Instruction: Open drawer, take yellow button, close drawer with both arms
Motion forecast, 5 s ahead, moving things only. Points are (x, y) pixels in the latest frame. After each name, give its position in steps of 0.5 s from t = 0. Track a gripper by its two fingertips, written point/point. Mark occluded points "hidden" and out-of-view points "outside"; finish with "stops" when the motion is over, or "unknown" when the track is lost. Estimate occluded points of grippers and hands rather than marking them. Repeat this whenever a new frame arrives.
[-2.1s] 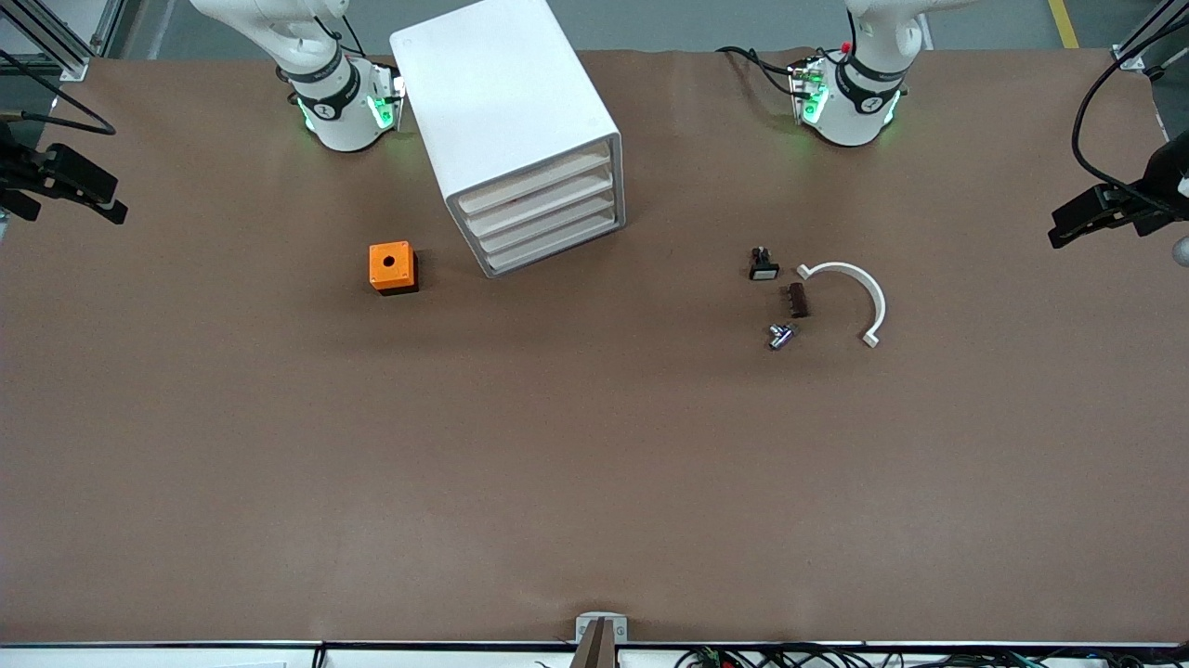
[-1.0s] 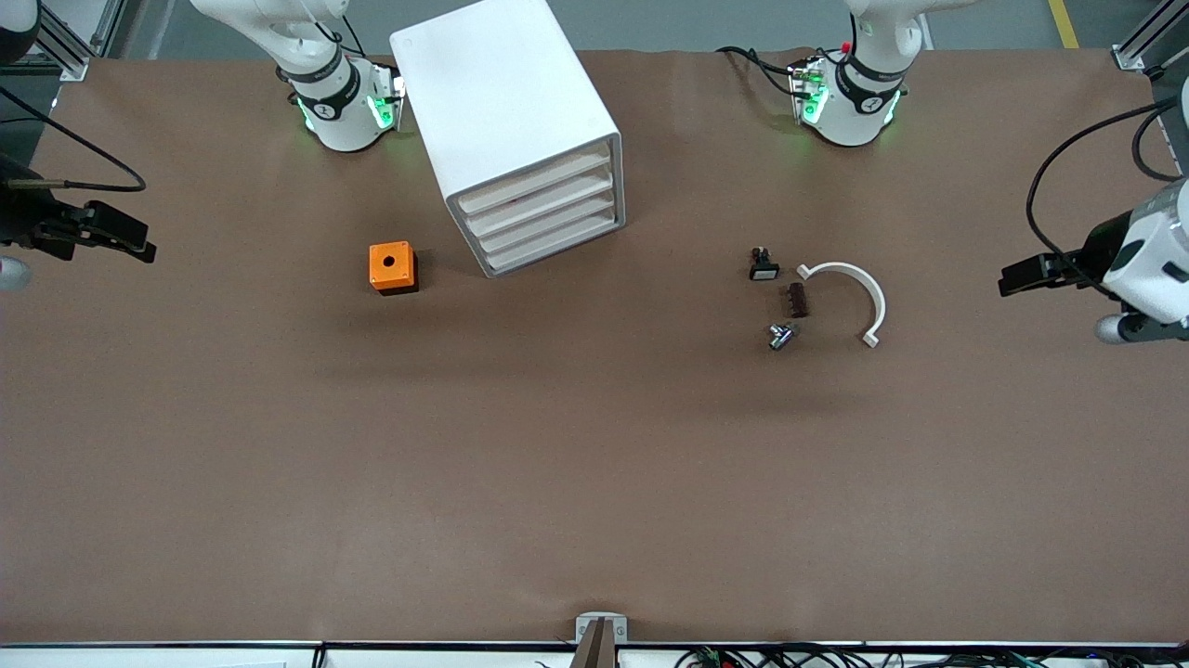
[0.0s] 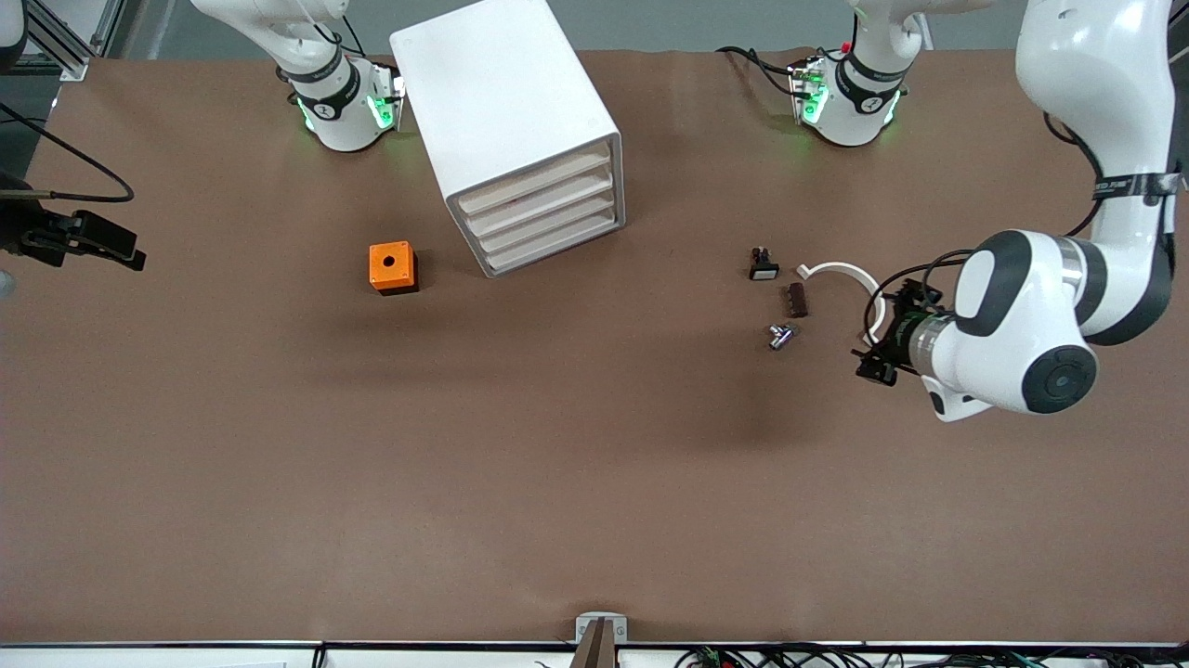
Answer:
white top drawer: (505, 109) (505, 109) (505, 109) (505, 109) (505, 109) (505, 109) (505, 109) (506, 110) (511, 122) (533, 169) (546, 200)
robot's left gripper: (863, 347)/(890, 296) (776, 329)/(783, 274) (681, 286)/(676, 235) (629, 272)/(625, 227) (584, 231)/(582, 187) (572, 213)/(567, 176) (564, 196)/(559, 169) (558, 181)/(554, 166) (562, 189)/(561, 183) (590, 234)/(588, 228) (610, 265)/(608, 259)
robot's right gripper: (67, 259)/(142, 263) (241, 246)/(309, 262) (339, 236)/(399, 264) (372, 232)/(431, 261) (371, 234)/(430, 263) (371, 235)/(430, 264) (411, 221)/(467, 254) (398, 232)/(449, 271) (399, 234)/(450, 273) (413, 231)/(460, 273) (478, 215)/(521, 258)

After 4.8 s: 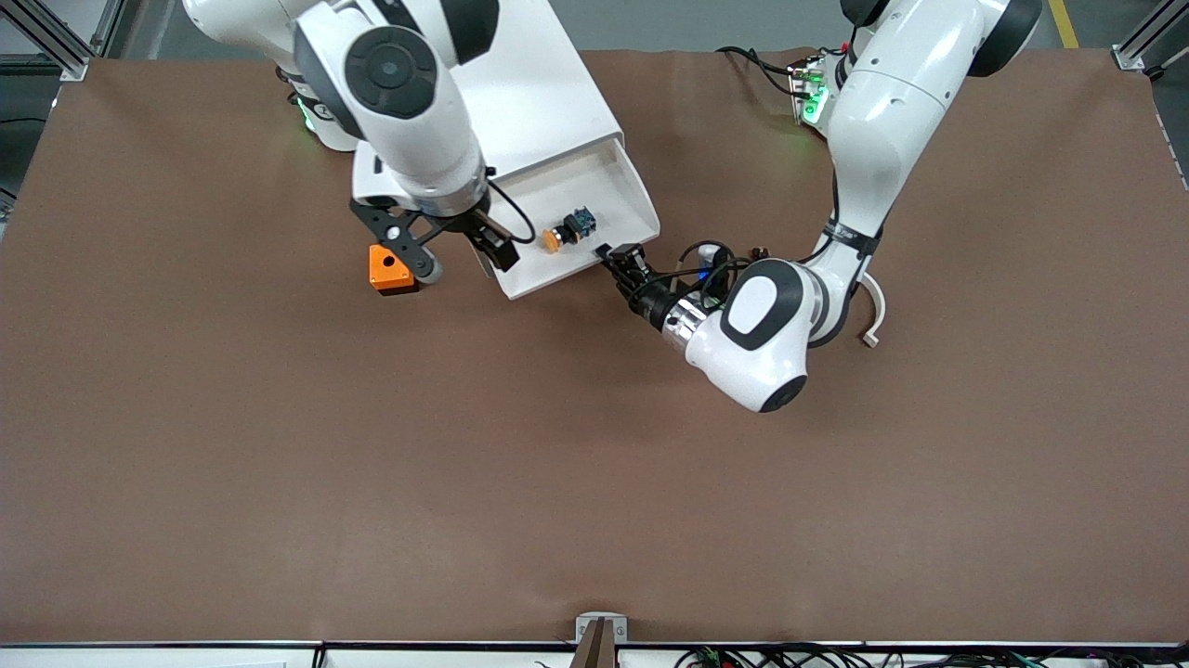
white top drawer: (546, 195) (546, 213) (546, 213) (546, 213) (546, 213) (546, 213) (546, 213) (546, 213) (546, 213) (541, 204) (527, 172)
yellow push button with dark body: (568, 230) (570, 254) (570, 254) (570, 254) (570, 254) (570, 254) (570, 254) (567, 250) (509, 246) (333, 266) (138, 342)
robot's left gripper: (602, 254)/(601, 249) (631, 292)/(626, 269) (695, 352)/(692, 305) (762, 382)/(766, 329) (785, 402)/(798, 348) (723, 400)/(752, 353) (671, 372)/(708, 329) (646, 357)/(691, 325) (631, 329)/(682, 309) (587, 293)/(637, 275) (558, 261)/(609, 246)
robot's right gripper: (458, 217)/(502, 260) (509, 206)/(551, 248) (532, 224)/(570, 266) (543, 244)/(576, 287) (559, 229)/(592, 271) (553, 234)/(584, 276) (563, 248)/(577, 267) (565, 245)/(578, 264) (505, 229)/(523, 248) (327, 255)/(354, 269) (138, 343)/(168, 345)

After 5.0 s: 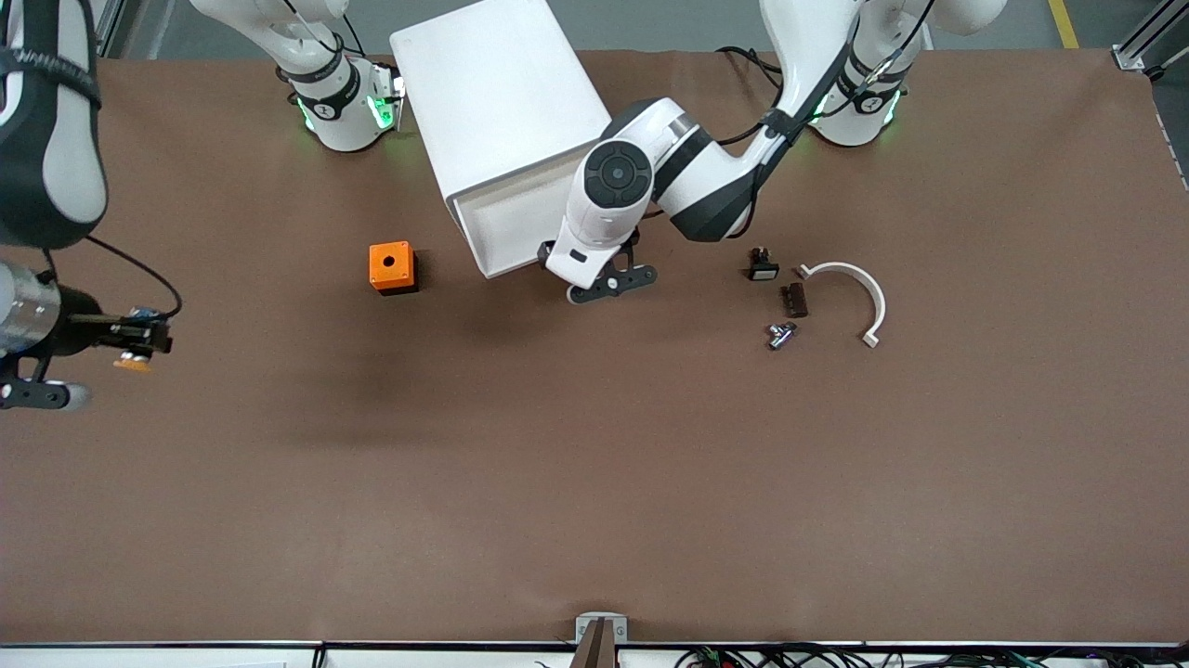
white top drawer: (528, 173) (518, 144) (507, 116) stops
yellow push button with dark body: (137, 341) (155, 374) (172, 407) (188, 399) stops
robot's left gripper: (558, 261)/(609, 247) (531, 226)/(581, 213) (524, 216)/(573, 202) (528, 201)/(577, 186) (541, 212)/(590, 195) (651, 324)/(700, 295) (795, 383)/(843, 343) (924, 393)/(981, 357) (1018, 316)/(1089, 287) (1064, 234)/(1143, 222) (1019, 204)/(1096, 190)
robot's right gripper: (140, 341)/(169, 344) (135, 398)/(161, 397) (166, 411)/(190, 409) (180, 403)/(202, 401) (187, 403)/(210, 401) (182, 403)/(216, 400) (144, 409)/(199, 404) (168, 409)/(229, 408) (168, 384)/(236, 384) (157, 353)/(228, 356) (82, 317)/(157, 315)

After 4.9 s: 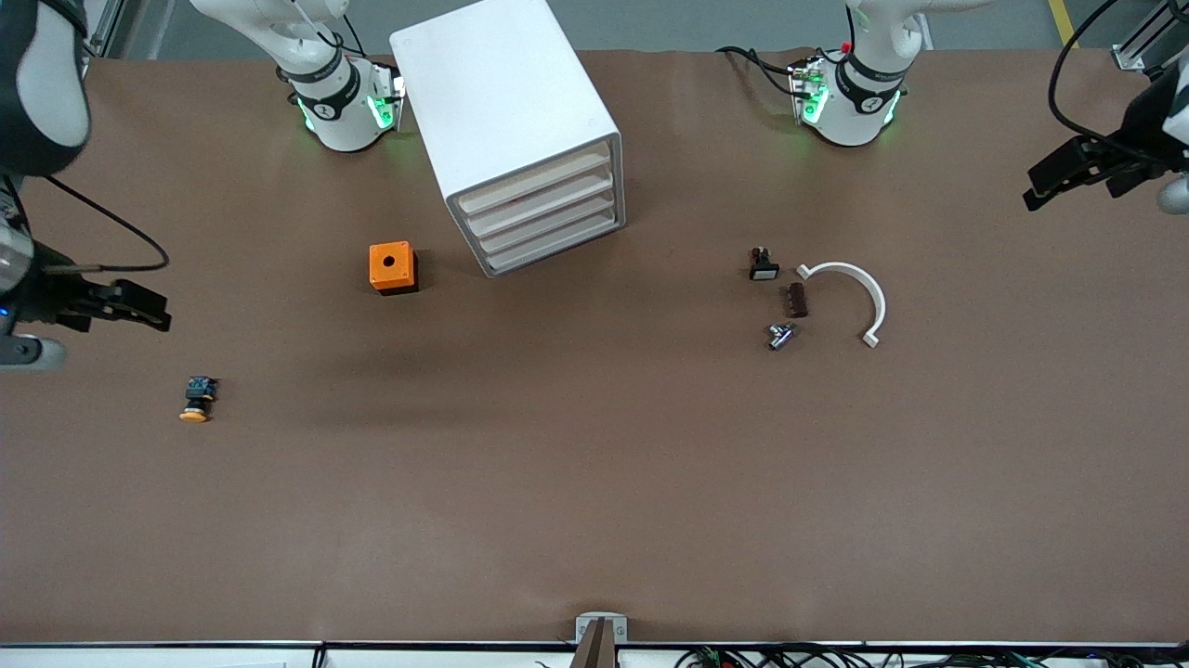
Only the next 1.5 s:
robot's left gripper: (1029, 204)/(1107, 191) (1010, 205)/(1087, 191) (1007, 214)/(1083, 200) (1010, 215)/(1086, 201)
robot's right gripper: (93, 325)/(166, 324) (72, 268)/(149, 265) (42, 257)/(123, 255) (46, 260)/(126, 257)

